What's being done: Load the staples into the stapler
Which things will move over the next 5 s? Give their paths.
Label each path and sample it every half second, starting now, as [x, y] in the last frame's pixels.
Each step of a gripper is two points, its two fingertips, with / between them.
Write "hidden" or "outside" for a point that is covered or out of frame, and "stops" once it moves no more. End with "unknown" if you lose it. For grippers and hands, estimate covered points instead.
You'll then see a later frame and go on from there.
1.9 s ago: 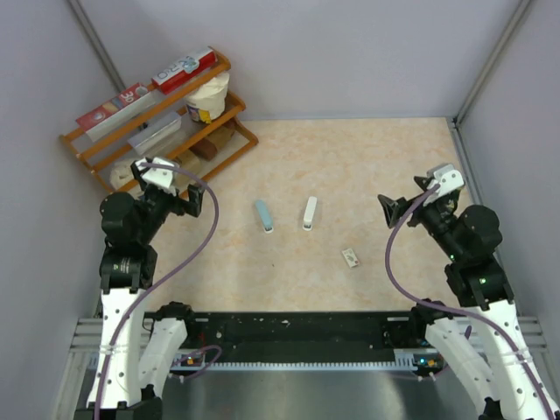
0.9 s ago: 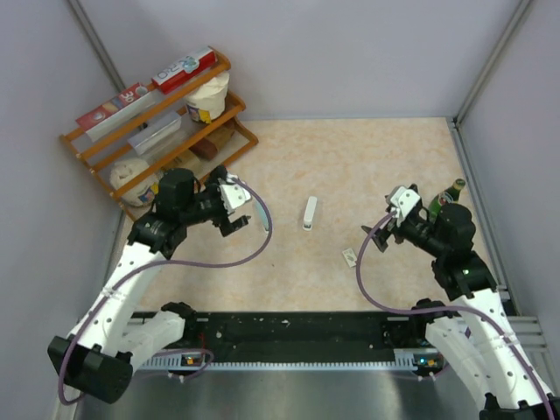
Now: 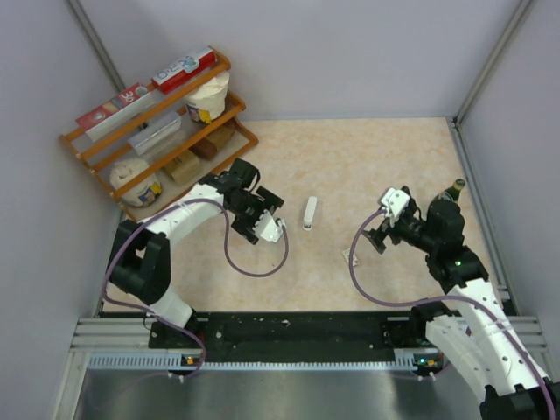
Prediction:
robot's left gripper: [272, 205]/[255, 229] [273, 210]/[260, 227] [271, 215]/[264, 224] [272, 220]/[268, 228] [276, 220]/[275, 230] [279, 215]/[280, 226] [280, 218]/[281, 229] [281, 221]/[281, 233] stops
robot's right gripper: [361, 229]/[382, 202] [361, 230]/[382, 202] [361, 231]/[381, 203] [360, 233]/[379, 205] [350, 240]/[365, 213] [323, 229]/[330, 214] [303, 231]/[306, 224] [297, 235]/[299, 230] [296, 238]/[297, 236] [297, 242]/[297, 238] [295, 243]/[297, 242]

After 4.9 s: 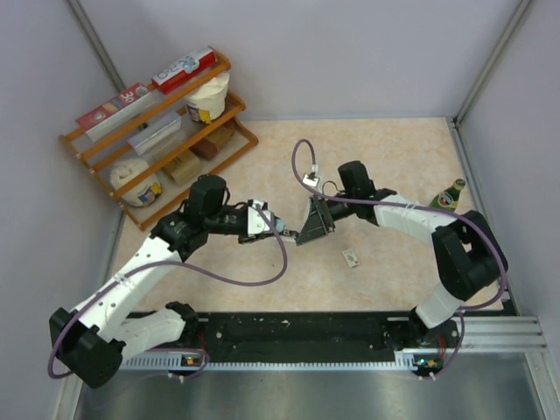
light blue stapler: [279, 230] [280, 232] [281, 233] [277, 229] [276, 221] [277, 220] [278, 223] [278, 224] [276, 222] [275, 220] [272, 214]
robot's left gripper: [281, 222]/[281, 234] [282, 221]/[281, 233] [284, 225]/[282, 238] [283, 220]/[282, 233] [278, 212]/[278, 225] [281, 217]/[282, 228] [283, 219]/[284, 230] [283, 219]/[283, 230] [277, 214]/[279, 225] [274, 204]/[276, 215] [273, 190]/[275, 200]
robot's right gripper: [295, 243]/[297, 241] [296, 246]/[297, 246] [296, 246]/[296, 246] [295, 247]/[296, 244] [317, 231]/[320, 207] [299, 224]/[303, 202] [285, 232]/[287, 213] [284, 225]/[284, 222] [284, 224]/[284, 221] [289, 227]/[290, 223] [288, 228]/[289, 224]

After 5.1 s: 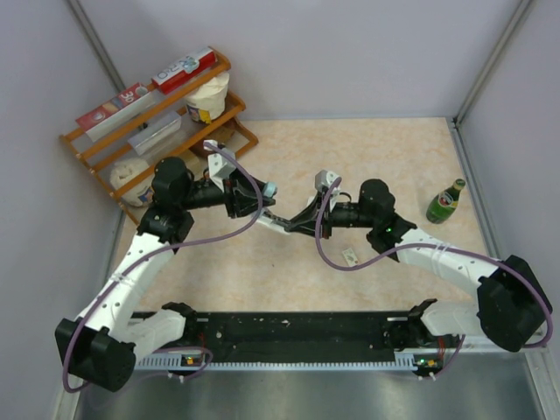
light blue stapler: [271, 212] [266, 208] [263, 207] [267, 213] [275, 222] [277, 224] [278, 225] [278, 212] [276, 207] stops
robot's left gripper: [273, 188]/[275, 198] [265, 179]/[267, 189] [261, 179]/[263, 189] [268, 190]/[270, 200] [278, 206]/[278, 217] [281, 212]/[281, 223] [282, 213]/[283, 224] [275, 196]/[277, 206] [260, 184]/[262, 193] [257, 184]/[259, 192] [261, 187]/[263, 197]
robot's right gripper: [287, 227]/[287, 224] [281, 226]/[282, 223] [280, 224]/[280, 221] [282, 234]/[283, 225] [282, 236]/[283, 225] [281, 235]/[282, 225] [281, 234]/[282, 226] [289, 224]/[291, 216] [294, 213]/[296, 206] [294, 211]/[295, 204] [296, 217]/[300, 202]

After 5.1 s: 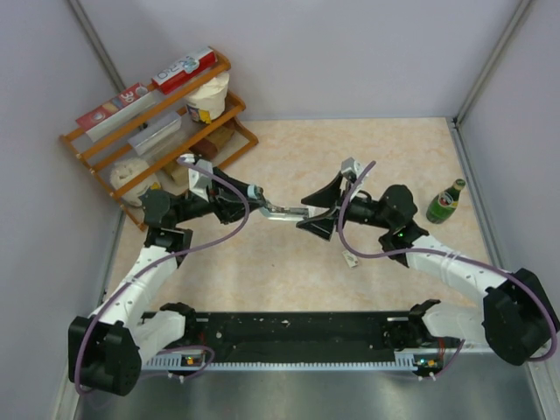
light blue stapler: [277, 207] [284, 227] [285, 229] [283, 228] [283, 228] [282, 228] [282, 228] [289, 217] [300, 204] [302, 197] [289, 202]
robot's left gripper: [263, 190]/[265, 200] [274, 208]/[275, 218] [277, 210]/[278, 219] [278, 210]/[279, 220] [279, 211]/[280, 221] [279, 212]/[280, 222] [279, 212]/[280, 222] [278, 202]/[281, 230] [268, 193]/[275, 222] [237, 184]/[255, 209] [192, 199]/[220, 217]
robot's right gripper: [297, 221]/[302, 200] [301, 227]/[305, 201] [293, 238]/[295, 216] [288, 239]/[290, 223] [286, 240]/[287, 228] [285, 239]/[286, 232] [285, 238]/[286, 232] [285, 238]/[286, 232] [295, 225]/[296, 219] [310, 203]/[314, 198] [292, 217]/[296, 213]

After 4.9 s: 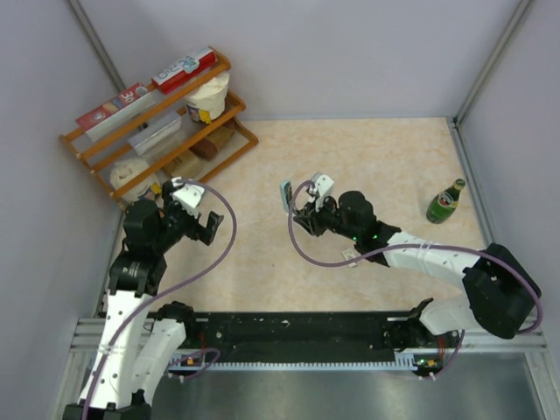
light blue stapler: [291, 201] [278, 204] [272, 208] [272, 213] [271, 217] [271, 219] [275, 225] stops
robot's left gripper: [194, 197]/[222, 216] [185, 202]/[214, 218] stops
robot's right gripper: [294, 217]/[298, 212] [279, 221]/[283, 217] [276, 225]/[281, 222] [276, 230]/[281, 226] [275, 230]/[280, 227] [273, 230]/[278, 227] [272, 232]/[278, 227] [270, 227]/[280, 218] [301, 198]/[319, 189] [305, 209]/[322, 203] [304, 216]/[321, 211]

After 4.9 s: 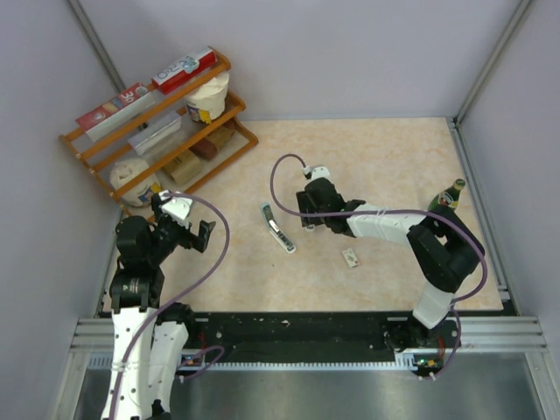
white stapler: [310, 213] hidden [313, 212] [313, 211] [313, 211] [313, 211] hidden hidden hidden [318, 198] [311, 199]
robot's left gripper: [185, 205]/[214, 221] [186, 205]/[214, 222] [197, 202]/[223, 222] [274, 182]/[281, 214] [318, 198]/[310, 225] [317, 200]/[308, 223] [318, 206]/[313, 219] [317, 210]/[313, 220] [317, 210]/[314, 219] [319, 189]/[319, 199] [310, 186]/[312, 197]
robot's right gripper: [304, 215]/[321, 210] [312, 214]/[327, 208] [309, 200]/[333, 181] [367, 193]/[399, 172] [373, 206]/[402, 184] [371, 210]/[399, 187] [370, 211]/[398, 188] [369, 213]/[396, 190] [367, 214]/[391, 191] [368, 200]/[392, 171] [368, 213]/[389, 173]

